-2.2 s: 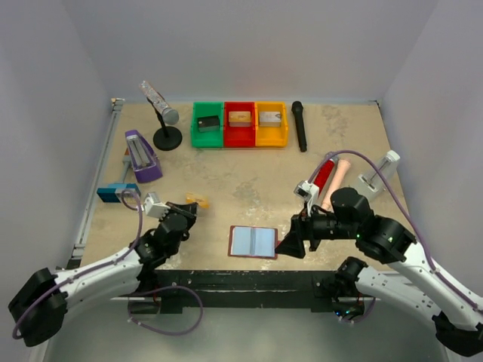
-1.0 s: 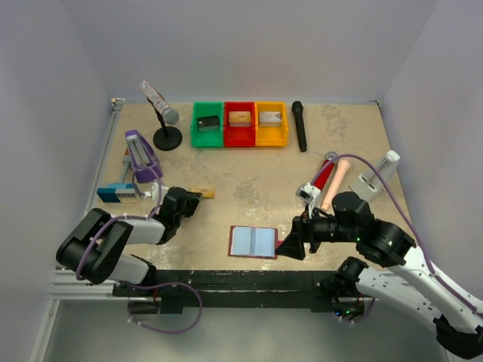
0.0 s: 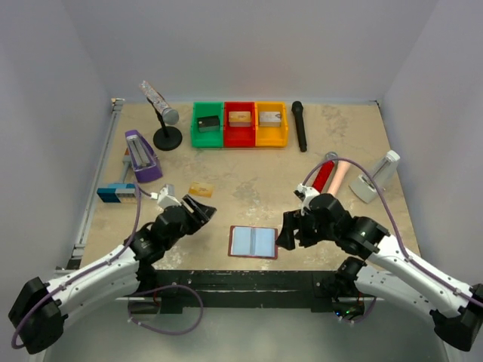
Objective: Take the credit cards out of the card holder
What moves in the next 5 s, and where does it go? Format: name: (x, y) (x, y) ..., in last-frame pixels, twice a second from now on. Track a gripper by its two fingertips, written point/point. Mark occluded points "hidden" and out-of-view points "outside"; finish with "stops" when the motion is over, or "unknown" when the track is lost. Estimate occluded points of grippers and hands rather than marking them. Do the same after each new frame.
robot's left gripper: (203, 217)/(214, 209) (197, 238)/(217, 228) (203, 239)/(221, 231) (218, 234)/(238, 230) (228, 240)/(246, 237) (233, 241)/(250, 240) (234, 243)/(251, 241) (239, 244)/(254, 243) (247, 242)/(262, 243) (247, 241)/(262, 241) (233, 239)/(249, 239)
robot's right gripper: (277, 242)/(294, 236) (277, 244)/(292, 243) (282, 244)/(288, 244) (284, 241)/(285, 241) (286, 245)/(286, 245) stops

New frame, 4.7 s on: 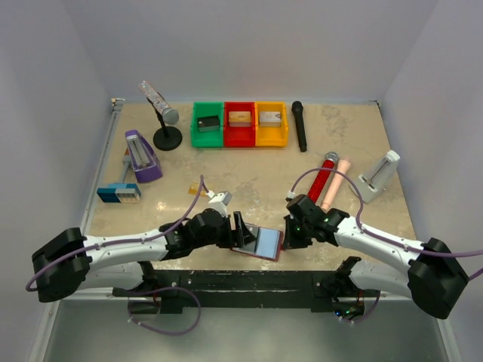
robot's left gripper: (240, 238)/(255, 238) (227, 237)/(243, 237) (228, 232)/(235, 232) (242, 235)/(242, 235) (244, 239)/(244, 239) (238, 244)/(238, 244) (238, 236)/(238, 236) (235, 240)/(235, 240) (235, 240)/(235, 240) (236, 240)/(236, 240) (232, 238)/(232, 238)
robot's right gripper: (284, 247)/(284, 247) (286, 246)/(292, 246) (276, 231)/(283, 230) (258, 240)/(260, 240) (261, 246)/(262, 246) (263, 246)/(265, 246) (255, 234)/(260, 234) (252, 238)/(258, 239) stops

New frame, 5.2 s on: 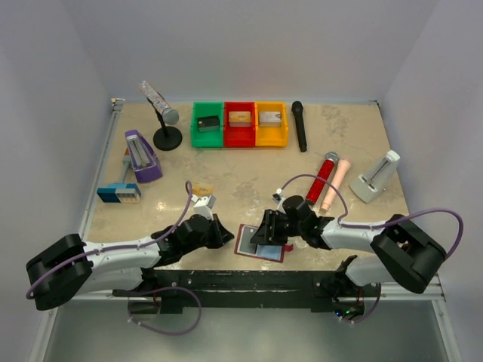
robot's left gripper: (233, 235)/(233, 235) (243, 234)/(243, 234) (243, 238)/(243, 238) (242, 239)/(242, 239) (243, 239)/(243, 239) stops

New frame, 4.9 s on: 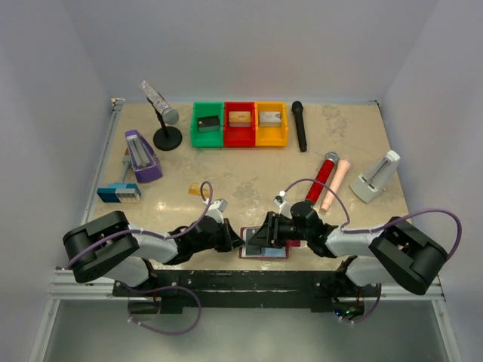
black credit card: (254, 241) (256, 242) (259, 242) (260, 241) (263, 241) (270, 236) (269, 235) (263, 260) (262, 262) (262, 262) (261, 244)
robot's left gripper: (244, 242)/(244, 242) (244, 242)/(244, 242) (244, 242)/(244, 242) (244, 242)/(244, 242) (242, 243)/(242, 243) (237, 242)/(238, 242) (232, 216)/(245, 220) (244, 235)/(248, 248) (248, 242)/(248, 254) (252, 252)/(252, 257) (253, 250)/(253, 250)
robot's right gripper: (248, 242)/(253, 244) (251, 243)/(256, 245) (254, 243)/(259, 244) (258, 243)/(260, 244) (262, 244)/(262, 244) (271, 239)/(271, 239) (269, 239)/(269, 239) (266, 263)/(266, 263) (265, 266)/(265, 266) (264, 265)/(264, 265) (265, 266)/(269, 252)

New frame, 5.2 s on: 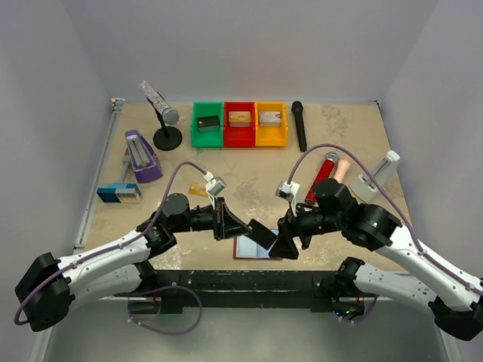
black credit card: (261, 235) (247, 203) (240, 192) stops
robot's left gripper: (251, 230)/(251, 230) (239, 197)/(239, 197) (234, 191)/(234, 191) (233, 191)/(235, 191) (229, 193)/(234, 190) (209, 187)/(220, 183) (196, 226)/(212, 219) (212, 241)/(226, 239) (214, 241)/(228, 239) (222, 241)/(237, 241) (231, 236)/(247, 235)
robot's right gripper: (269, 254)/(277, 238) (280, 250)/(292, 238) (279, 251)/(292, 239) (278, 250)/(290, 238) (278, 250)/(290, 239) (275, 247)/(293, 238) (280, 241)/(299, 241) (284, 244)/(295, 245) (288, 244)/(293, 244) (288, 243)/(288, 243) (282, 242)/(283, 242)

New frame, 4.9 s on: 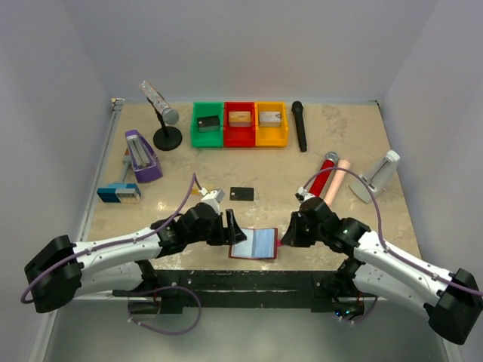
robot's left gripper: (229, 237)/(245, 237) (233, 238)/(249, 237) (240, 239)/(255, 240) (254, 240)/(268, 242) (247, 236)/(262, 237) (244, 232)/(259, 233) (248, 238)/(264, 240) (248, 242)/(263, 244) (241, 234)/(258, 235) (254, 242)/(269, 246) (255, 245)/(269, 249)

